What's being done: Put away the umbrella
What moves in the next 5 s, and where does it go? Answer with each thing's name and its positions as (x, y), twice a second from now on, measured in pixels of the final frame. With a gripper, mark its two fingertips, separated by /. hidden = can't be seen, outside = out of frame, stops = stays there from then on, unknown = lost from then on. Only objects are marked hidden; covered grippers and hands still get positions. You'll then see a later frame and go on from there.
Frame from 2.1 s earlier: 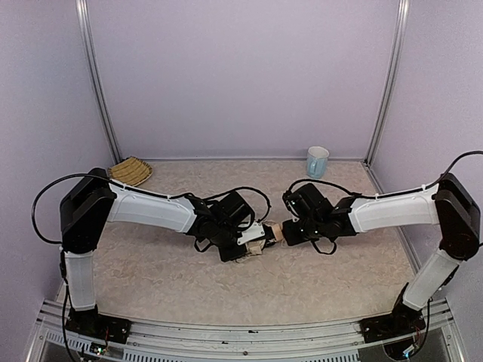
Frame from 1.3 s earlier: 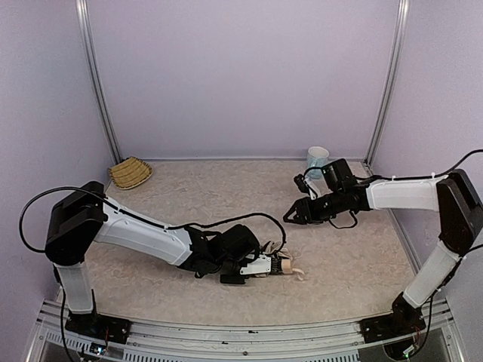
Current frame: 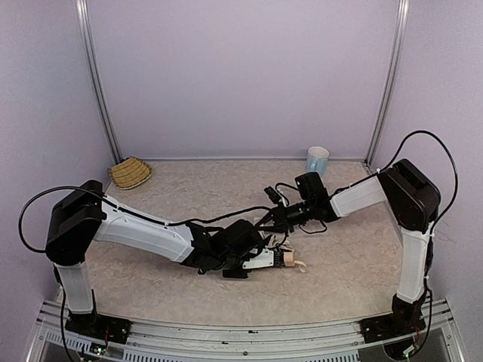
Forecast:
robot's left gripper: (249, 256)/(249, 265) (256, 254)/(256, 262) (258, 250)/(259, 262) (256, 243)/(256, 272) (249, 237)/(248, 271) (259, 250)/(256, 280) (262, 255)/(260, 269) (262, 256)/(260, 269) (262, 259)/(259, 270) (262, 258)/(261, 267) (258, 250)/(259, 256)
robot's right gripper: (257, 225)/(257, 226) (268, 226)/(268, 226) (270, 227)/(270, 227) (270, 227)/(270, 227) (270, 227)/(270, 227) (269, 227)/(269, 227) (267, 227)/(268, 226) (270, 223)/(270, 223) (273, 205)/(273, 205) (279, 205)/(279, 205) (272, 233)/(272, 232)

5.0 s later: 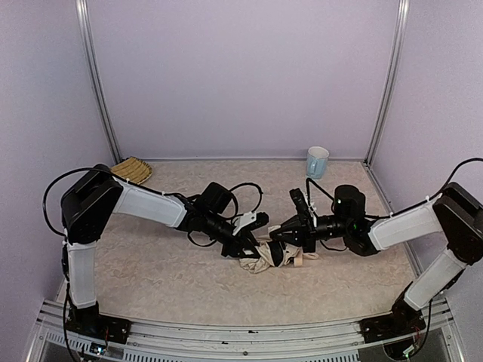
beige and black folded umbrella: (271, 254) (267, 257) (270, 253) (266, 247) (263, 247) (263, 250) (264, 251) (267, 253) stops
robot's left gripper: (259, 250)/(259, 255) (254, 253)/(254, 258) (262, 254)/(262, 258) (256, 246)/(256, 249) (253, 242)/(253, 243) (254, 245)/(254, 246) (255, 247)/(255, 248) (257, 247)/(256, 257) (257, 242)/(256, 258) (252, 235)/(252, 255) (255, 231)/(254, 261)
robot's right gripper: (270, 235)/(270, 234) (278, 223)/(278, 222) (262, 198)/(262, 198) (261, 207)/(261, 207) (262, 235)/(262, 235) (256, 265)/(256, 264) (258, 270)/(258, 269) (257, 272)/(257, 272) (257, 273)/(257, 273) stops

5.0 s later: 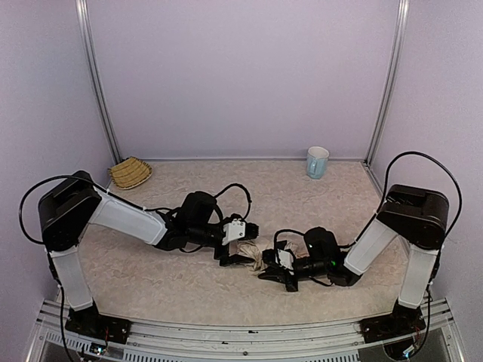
beige and black folded umbrella: (267, 255) (268, 256) (270, 253) (270, 251) (268, 250) (270, 248) (272, 242) stops
robot's left gripper: (254, 231)/(253, 260) (255, 247)/(254, 259) (257, 252)/(257, 255) (258, 253)/(258, 255) (257, 251)/(257, 254) (259, 250)/(259, 252) (257, 240)/(257, 242) (256, 238)/(257, 240) (257, 235)/(257, 237) (258, 238)/(258, 239) (259, 239)/(259, 242)
robot's right gripper: (259, 276)/(259, 276) (262, 272)/(262, 272) (271, 249)/(271, 249) (253, 193)/(253, 193) (229, 197)/(229, 197) (237, 198)/(237, 198) (245, 196)/(245, 196) (257, 203)/(257, 203) (256, 239)/(256, 239) (261, 262)/(261, 262) (262, 265)/(262, 265)

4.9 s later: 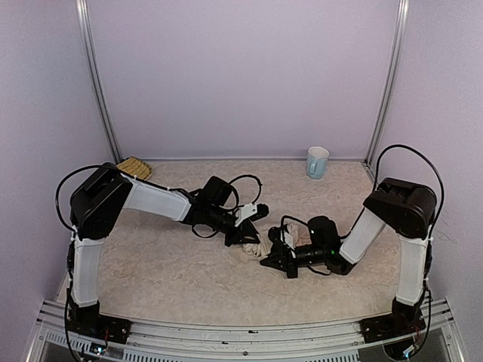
beige and black folded umbrella: (271, 240) (271, 240) (271, 240) (271, 239) (271, 240) (269, 241) (268, 242) (268, 243) (268, 244) (267, 247) (264, 248)
robot's left gripper: (258, 239)/(259, 241) (259, 237)/(260, 247) (248, 229)/(251, 251) (259, 218)/(266, 240) (261, 234)/(269, 251) (261, 237)/(265, 249) (259, 240)/(259, 252) (259, 241)/(259, 253) (259, 242)/(259, 255) stops
robot's right gripper: (261, 265)/(262, 264) (259, 263)/(259, 263) (259, 263)/(259, 263) (259, 263)/(259, 263) (262, 264)/(262, 264) (271, 269)/(274, 254) (281, 204)/(290, 196) (265, 247)/(271, 235) (261, 254)/(265, 241) (260, 251)/(263, 244) (255, 249)/(259, 242)

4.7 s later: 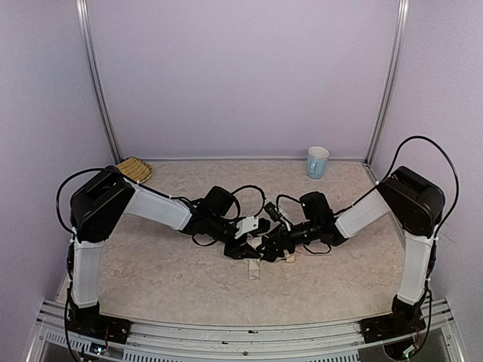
beige and black folded umbrella: (266, 247) (262, 248) (257, 249) (257, 249) (259, 247) (262, 244) (266, 243) (269, 241) (266, 234) (265, 231) (257, 235)
robot's left gripper: (259, 244)/(259, 258) (257, 243)/(256, 260) (235, 234)/(239, 263) (240, 231)/(240, 262) (244, 247)/(244, 256) (248, 244)/(248, 251) (251, 241)/(251, 248) (252, 238)/(253, 246) (252, 236)/(253, 243) (252, 236)/(254, 243) (249, 239)/(251, 245)
robot's right gripper: (257, 250)/(261, 242) (257, 246)/(258, 243) (251, 250)/(252, 245) (251, 249)/(252, 245) (252, 248)/(253, 245) (255, 249)/(259, 240) (271, 243)/(277, 232) (289, 248)/(298, 239) (274, 264)/(281, 257) (258, 257)/(264, 251) (259, 249)/(260, 249)

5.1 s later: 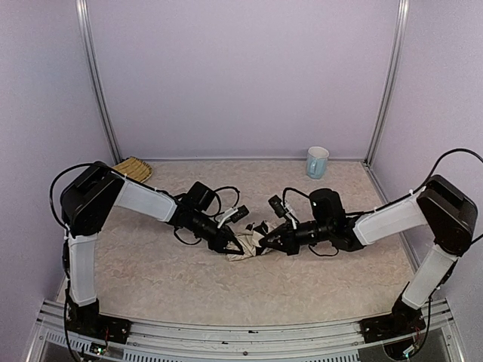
beige and black folded umbrella: (251, 241) (250, 245) (250, 244) (251, 243) (251, 241) (251, 241) (254, 236) (255, 230) (252, 219) (247, 203) (246, 188)
robot's left gripper: (242, 249)/(243, 253) (239, 254)/(240, 254) (240, 239)/(243, 248) (213, 176)/(235, 195) (231, 211)/(248, 243) (229, 225)/(238, 255) (232, 228)/(243, 255) (240, 240)/(241, 243) (235, 232)/(238, 235) (236, 210)/(239, 213) (236, 202)/(239, 204)
robot's right gripper: (261, 242)/(261, 242) (254, 265)/(255, 265) (255, 261)/(255, 261) (255, 258)/(255, 258) (254, 257)/(254, 257) (254, 256)/(254, 256) (253, 255)/(253, 255) (254, 254)/(254, 254) (255, 232)/(255, 232) (261, 217)/(262, 217) (262, 209)/(262, 209)

